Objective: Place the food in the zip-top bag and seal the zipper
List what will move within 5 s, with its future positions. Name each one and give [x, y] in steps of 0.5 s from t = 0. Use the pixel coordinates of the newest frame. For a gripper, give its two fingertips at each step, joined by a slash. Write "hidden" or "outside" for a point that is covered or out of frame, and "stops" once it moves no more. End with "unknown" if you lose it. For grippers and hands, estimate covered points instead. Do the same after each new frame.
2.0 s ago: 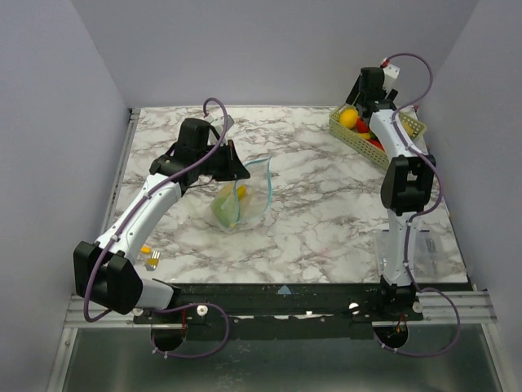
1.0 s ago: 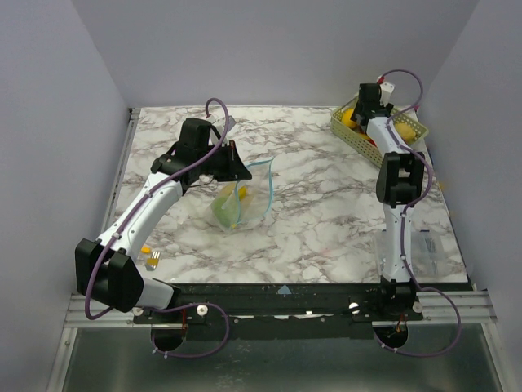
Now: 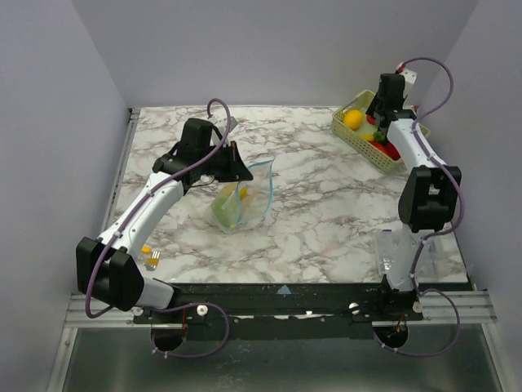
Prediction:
red tomato: [373, 118] [334, 140] [268, 176] [252, 196] [248, 194] stops
dark purple mangosteen: [383, 136] hidden [383, 136] [383, 136] [383, 136] hidden hidden [383, 136] [383, 136] [380, 135] [369, 132]
robot's right gripper: [376, 109]/[385, 113] [332, 136]/[340, 139] [268, 173]/[274, 169] [252, 192]/[269, 187] [257, 180]/[280, 175] [315, 131]/[339, 136] [373, 108]/[393, 119] [378, 119]/[396, 129] [379, 127]/[394, 134] [377, 124]/[390, 130] [361, 126]/[375, 133]

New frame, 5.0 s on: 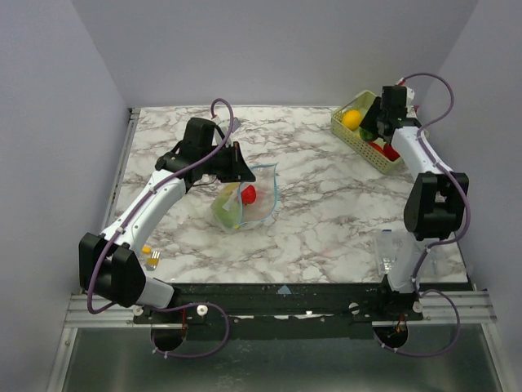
dark purple mangosteen: [369, 131] [301, 171] [275, 185] [263, 202] [257, 208] [254, 210] stops
red pomegranate: [393, 149] [394, 149] [394, 149] [394, 149] hidden hidden hidden hidden [392, 150] [390, 148] [377, 141]
robot's right gripper: [364, 124]/[378, 131] [298, 163]/[313, 165] [270, 182]/[282, 179] [256, 186]/[275, 182] [262, 174]/[285, 171] [322, 127]/[344, 136] [380, 130]/[400, 140] [381, 136]/[400, 143] [388, 142]/[404, 148] [387, 140]/[403, 146] [373, 133]/[388, 141]

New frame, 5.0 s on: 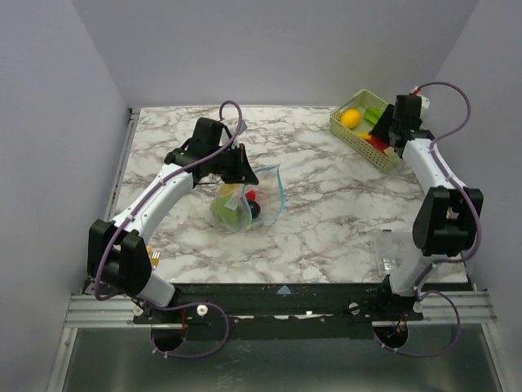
red pomegranate: [380, 140] [324, 153] [265, 190] [264, 193] [264, 207] [263, 211] stops
robot's right gripper: [377, 131]/[393, 140] [322, 147]/[334, 152] [265, 191]/[276, 188] [262, 192]/[277, 190] [270, 177]/[293, 176] [335, 123]/[357, 131] [376, 113]/[398, 124] [384, 124]/[408, 131] [390, 131]/[411, 135] [394, 123]/[407, 127] [358, 135]/[369, 141]

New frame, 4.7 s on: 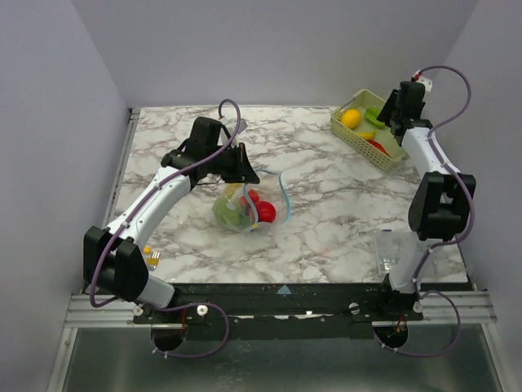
clear zip-top bag with blue zipper: [252, 202] [252, 202] [252, 202] [252, 202] [253, 203] [253, 203] [255, 201] [268, 200] [273, 212] stops
red tomato: [250, 198] [250, 199] [250, 199] [250, 199] [250, 201] hidden hidden [278, 206] [293, 218] hidden [289, 214]
dark purple mangosteen: [249, 213] hidden hidden hidden hidden hidden hidden hidden [284, 228] hidden [280, 226]
red pomegranate: [264, 212] [265, 213] [265, 213] [265, 213] [266, 214] [267, 214] [266, 214] [263, 220] [262, 231] stops
round yellow pear: hidden hidden hidden [267, 201] [258, 198] [255, 198] [256, 197] [261, 197] [268, 210] [268, 207] hidden
green leafy vegetable: [229, 212] [229, 212] [229, 212] [229, 213] [230, 214] [231, 215] [235, 215] [261, 227] [272, 241] [268, 235] [271, 239]
small yellow vegetable: [234, 190] [234, 190] [234, 190] [234, 190] [236, 191] [236, 191] [242, 191] [276, 189] hidden hidden hidden
robot's left gripper: [259, 180]/[259, 180] [259, 180]/[259, 180] [259, 180]/[259, 180] [259, 179]/[259, 179] [259, 179]/[259, 179] [259, 179]/[259, 179] [261, 181]/[261, 181] [264, 175]/[264, 175] [274, 189]/[274, 189] [276, 194]/[279, 195] [262, 202]/[281, 219]
robot's right gripper: [385, 115]/[399, 121] [333, 153]/[342, 158] [309, 188]/[313, 188] [275, 201]/[277, 202] [262, 196]/[271, 197] [276, 192]/[292, 193] [281, 210]/[284, 210] [280, 193]/[280, 193] [276, 198]/[276, 198] stops

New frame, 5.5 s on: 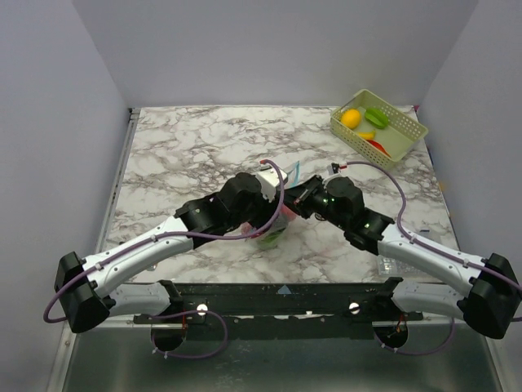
clear zip-top bag with blue zipper: [272, 212] [274, 217] [271, 223] [271, 227] stops
red tomato: [288, 212] [291, 220] [290, 231] [291, 237] stops
dark purple mangosteen: [277, 224] [275, 228] [271, 234] [271, 237] stops
round yellow pear: hidden [275, 211] [275, 218] [277, 222] [278, 223] stops
green leafy vegetable: [268, 238] [264, 239] [260, 242] stops
robot's left gripper: [264, 203]/[277, 214] [267, 208]/[267, 208] [268, 218]/[268, 218] [268, 219]/[268, 219] [270, 221]/[270, 221] [233, 212]/[250, 227] [226, 213]/[240, 228] [238, 221]/[239, 222] stops
robot's right gripper: [275, 193]/[275, 193] [277, 182]/[295, 182] [298, 188]/[309, 170] [289, 208]/[290, 189] [284, 208]/[285, 203] [289, 205]/[289, 205] [289, 201]/[289, 201] [288, 203]/[289, 200] [256, 222]/[255, 204] [238, 228]/[235, 216] [233, 228]/[232, 222]

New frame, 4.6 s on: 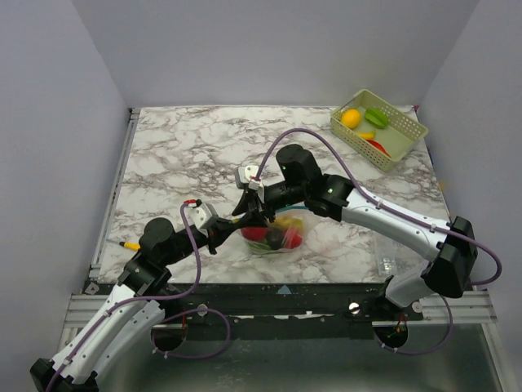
clear zip-top bag with blue zipper: [275, 228] [274, 229] [273, 230] [272, 233] [272, 234] [269, 234] [256, 233] [248, 232] stops
red tomato: [293, 238] [292, 239] [290, 240] [288, 243] [288, 244] [284, 245] [274, 245] [269, 244] stops
dark purple mangosteen: [275, 238] [275, 238] [273, 239] [271, 242] [271, 243] [267, 244] [256, 243] [250, 242] stops
red pomegranate: [254, 229] [254, 230] [252, 231] [252, 233] [252, 234] [247, 234] [234, 233] [227, 233] [223, 233] [223, 234] [227, 228]
round yellow pear: [281, 223] [281, 223] [282, 225] [281, 227] [281, 229] [275, 229] [262, 226] [255, 224] stops
green leafy vegetable: [260, 244] [260, 244] [259, 246] [258, 248] [258, 249] [254, 248] [242, 249] [236, 249] stops
small yellow vegetable: [295, 225] [295, 225] [294, 226] [292, 228] [292, 229] [289, 231] [277, 232] [272, 231] stops
robot's left gripper: [240, 223]/[240, 223] [240, 224]/[240, 224] [237, 224]/[237, 224] [239, 226]/[239, 226] [242, 224]/[244, 228] [237, 222]/[237, 222] [221, 220]/[221, 220] [208, 218]/[208, 218] [205, 219]/[205, 219] [206, 220]/[206, 220] [212, 213]/[212, 213]
robot's right gripper: [234, 228]/[233, 218] [233, 227]/[232, 224] [237, 223]/[237, 223] [245, 224]/[245, 224] [245, 224]/[245, 224] [251, 220]/[251, 220] [269, 210]/[269, 210] [281, 201]/[281, 201] [289, 198]/[289, 198] [291, 202]/[291, 201] [285, 195]/[296, 179]

